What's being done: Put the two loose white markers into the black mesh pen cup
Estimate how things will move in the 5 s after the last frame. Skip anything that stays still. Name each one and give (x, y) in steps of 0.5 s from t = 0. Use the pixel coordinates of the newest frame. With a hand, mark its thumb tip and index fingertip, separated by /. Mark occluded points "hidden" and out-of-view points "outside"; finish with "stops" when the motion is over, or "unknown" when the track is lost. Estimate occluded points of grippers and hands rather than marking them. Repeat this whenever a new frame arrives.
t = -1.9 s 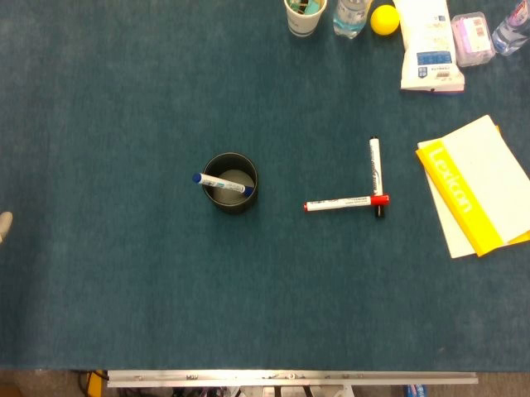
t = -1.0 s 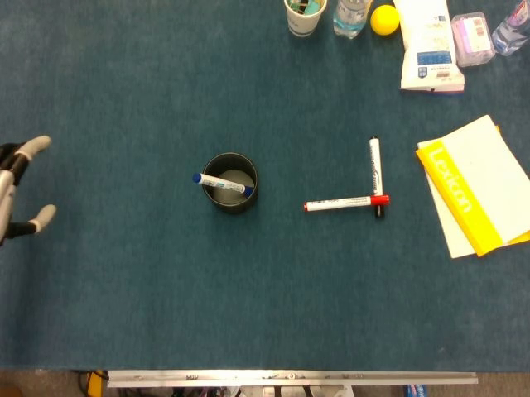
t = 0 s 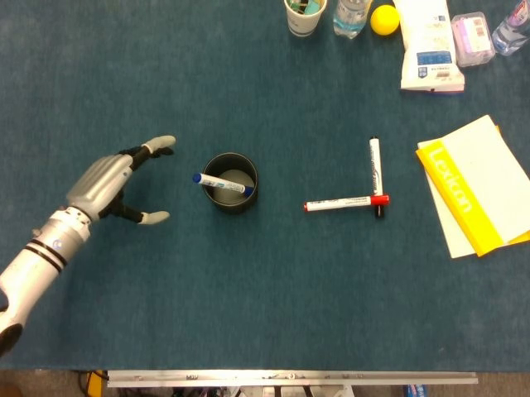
black mesh pen cup: (230, 183) (230, 183) (230, 183) (230, 183) (231, 183) (233, 184) (230, 184) (225, 187) (219, 193) (216, 197) (216, 199)
white marker with blue cap: (224, 184) (224, 184) (224, 184) (224, 184) (224, 185) (225, 185) (222, 185) (218, 188) (212, 195) (209, 199) (208, 202)
left robot hand: (169, 215)/(175, 139) (195, 204)/(195, 138) (200, 214)/(208, 143) (222, 214)/(228, 144) (233, 213)/(238, 146) (238, 213)/(246, 154) (235, 214)/(244, 156) (230, 218)/(240, 159) (223, 224)/(236, 165) (219, 228)/(233, 168) (218, 230)/(233, 171)
right robot hand: outside outside outside outside outside outside outside (473, 195)/(463, 156) (384, 206)/(373, 184) (345, 207)/(335, 191) (331, 212)/(320, 197)

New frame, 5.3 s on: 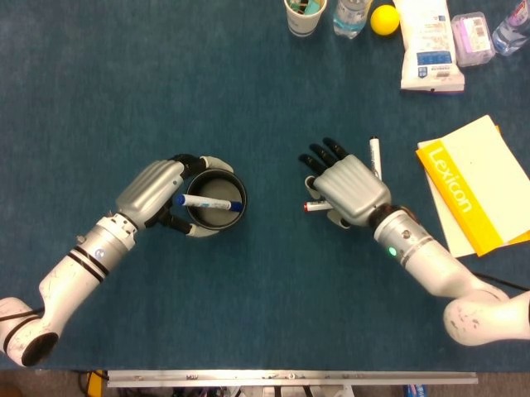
black mesh pen cup: (216, 200) (217, 202) (215, 203) (215, 202) (223, 197) (236, 195) (247, 188) (247, 183) (234, 180) (223, 183) (218, 187)
white marker with blue cap: (209, 203) (210, 205) (208, 205) (208, 204) (216, 201) (228, 198) (236, 190) (233, 189) (223, 179) (214, 176) (210, 180)
white marker with red cap: (346, 203) (346, 203) (345, 199) (338, 186) (316, 169) (271, 170) (245, 176) (243, 188) (236, 193) (227, 195) (223, 199)
left robot hand: (219, 231)/(234, 172) (219, 233)/(235, 174) (217, 234)/(233, 174) (218, 233)/(233, 173) (226, 229)/(241, 170) (239, 225)/(249, 164) (250, 220)/(263, 159) (250, 215)/(263, 155) (235, 213)/(251, 152) (222, 216)/(240, 154) (217, 221)/(235, 158)
right robot hand: (329, 213)/(318, 198) (324, 211)/(314, 199) (322, 210)/(314, 201) (318, 203)/(312, 195) (302, 179)/(294, 169) (265, 177)/(256, 165) (242, 184)/(230, 171) (234, 195)/(213, 159) (275, 185)/(253, 144) (344, 183)/(322, 153) (388, 195)/(364, 176)

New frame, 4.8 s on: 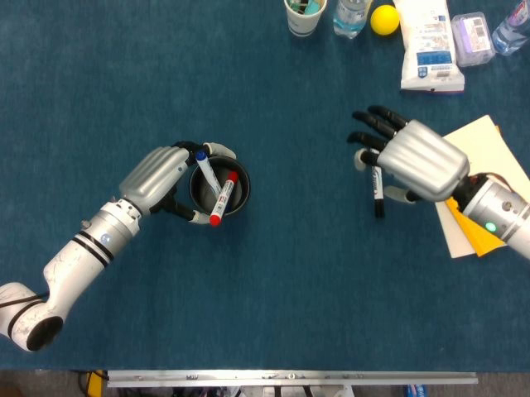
black mesh pen cup: (219, 186) (216, 189) (219, 192) (218, 192) (217, 192) (216, 192) (217, 190) (216, 185) (228, 185) (236, 187) (236, 184)
white marker with blue cap: (211, 179) (209, 181) (212, 184) (211, 184) (210, 184) (210, 184) (210, 183) (210, 178) (220, 177) (228, 177) (227, 175)
white marker with red cap: (224, 198) (221, 201) (224, 203) (223, 203) (222, 203) (221, 203) (222, 202) (221, 198) (233, 198) (240, 198) (251, 195)
white marker with black cap: (377, 177) (377, 177) (377, 177) (377, 177) (378, 178) (386, 178) (384, 178) (345, 161) (282, 172) (249, 183) (235, 195)
left robot hand: (219, 219)/(236, 157) (215, 222)/(233, 160) (218, 225)/(236, 164) (217, 225)/(235, 164) (216, 225)/(234, 163) (215, 225)/(234, 163) (216, 223)/(235, 160) (216, 218)/(234, 156) (229, 218)/(245, 156) (236, 219)/(253, 157) (237, 217)/(252, 155)
right robot hand: (385, 191)/(360, 169) (393, 201)/(370, 186) (388, 202)/(369, 189) (386, 198)/(371, 186) (383, 195)/(370, 185) (381, 194)/(372, 186) (378, 192)/(371, 184) (340, 177)/(337, 164) (282, 182)/(280, 169) (251, 193)/(245, 177) (238, 200)/(215, 142)

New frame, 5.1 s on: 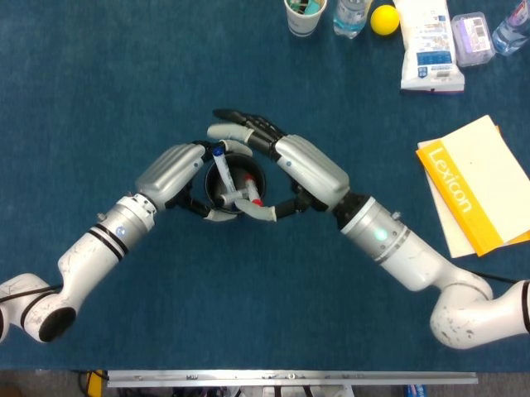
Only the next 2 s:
black mesh pen cup: (235, 184) (225, 180) (219, 177) stops
white marker with blue cap: (226, 175) (220, 169) stops
white marker with red cap: (253, 194) (235, 188) (231, 184) (229, 183) (227, 183)
white marker with black cap: (234, 197) (222, 194) (217, 192) (214, 192) (210, 187)
left robot hand: (237, 216)/(252, 155) (227, 211)/(241, 151) (222, 207)/(235, 145) (210, 202)/(222, 130) (182, 189)/(190, 106)
right robot hand: (236, 202)/(209, 132) (312, 161)/(300, 71) (381, 140)/(380, 50) (404, 141)/(404, 55) (438, 144)/(435, 63)

